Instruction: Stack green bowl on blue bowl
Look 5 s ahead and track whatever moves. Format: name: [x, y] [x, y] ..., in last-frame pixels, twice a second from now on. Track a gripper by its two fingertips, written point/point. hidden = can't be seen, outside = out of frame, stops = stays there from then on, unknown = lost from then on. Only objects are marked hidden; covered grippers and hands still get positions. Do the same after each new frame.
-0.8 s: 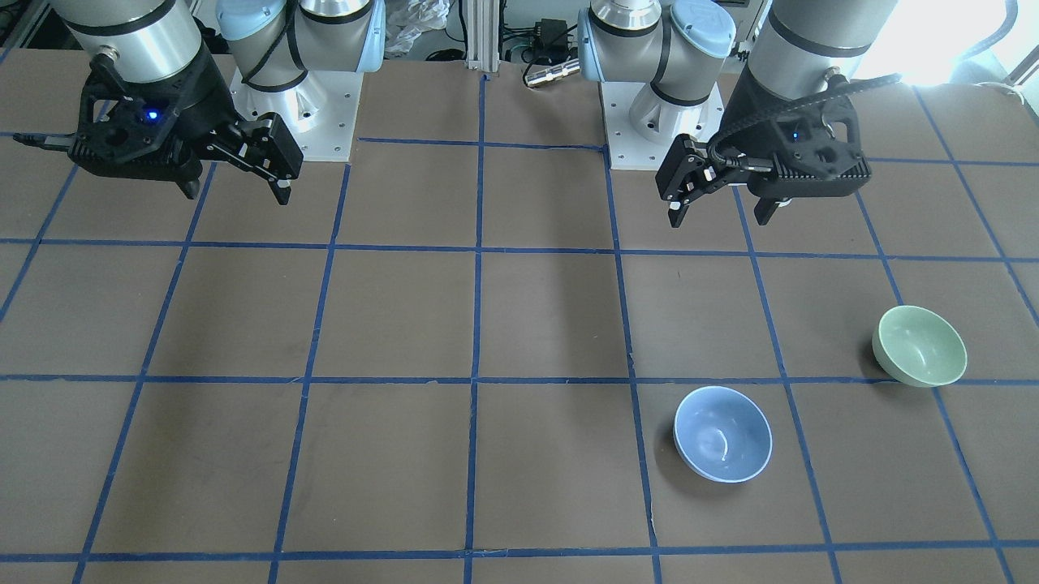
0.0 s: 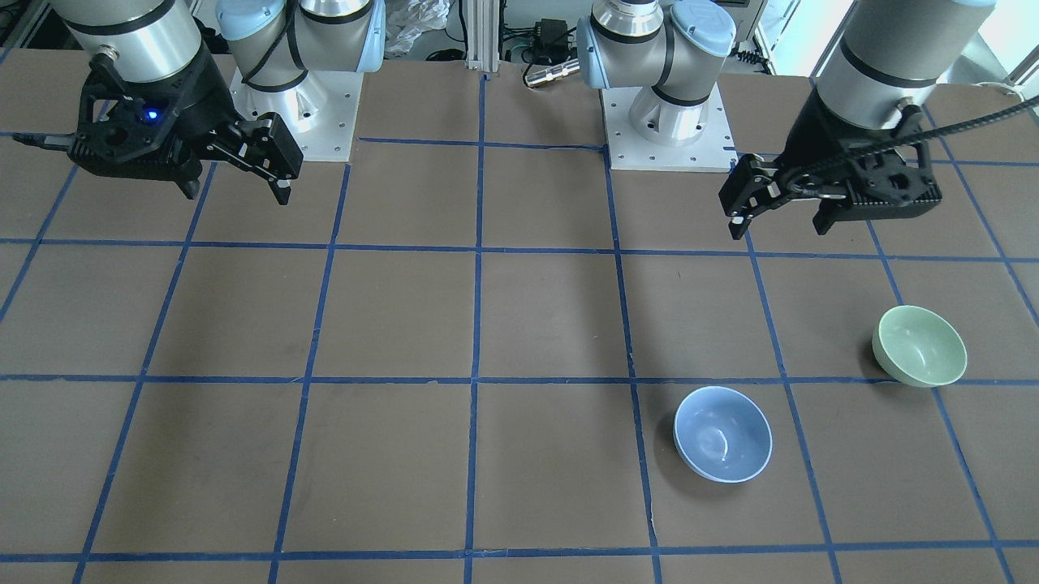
green bowl: [919, 346] [919, 346] [919, 346] [919, 346] [919, 346] [918, 346] [915, 346] [870, 364] [803, 391] [766, 408] [748, 418]
robot's left gripper: [809, 230]/[732, 235] [894, 247]/[825, 251] [969, 275]/[904, 272] [1013, 310]/[954, 306] [996, 341]/[942, 337] [975, 350]/[932, 345] [949, 352]/[947, 351] [945, 356]/[943, 356] [849, 390]/[847, 390] [790, 410]/[787, 410] [792, 415]/[789, 415]

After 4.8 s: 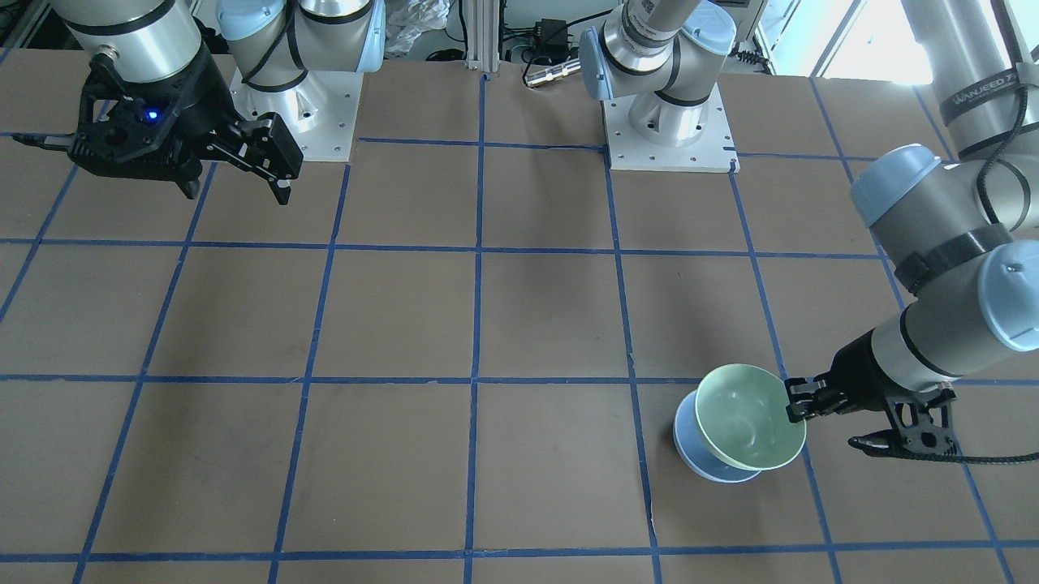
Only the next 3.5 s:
green bowl: [750, 417] [744, 420] [737, 422] [732, 425] stops
robot's left gripper: [792, 415]/[790, 415] [783, 414]/[781, 414] [776, 419]/[774, 419] [779, 424]/[770, 424] [805, 418]/[757, 417] [765, 352]/[708, 353] [729, 250]/[663, 253] [733, 212]/[659, 215]

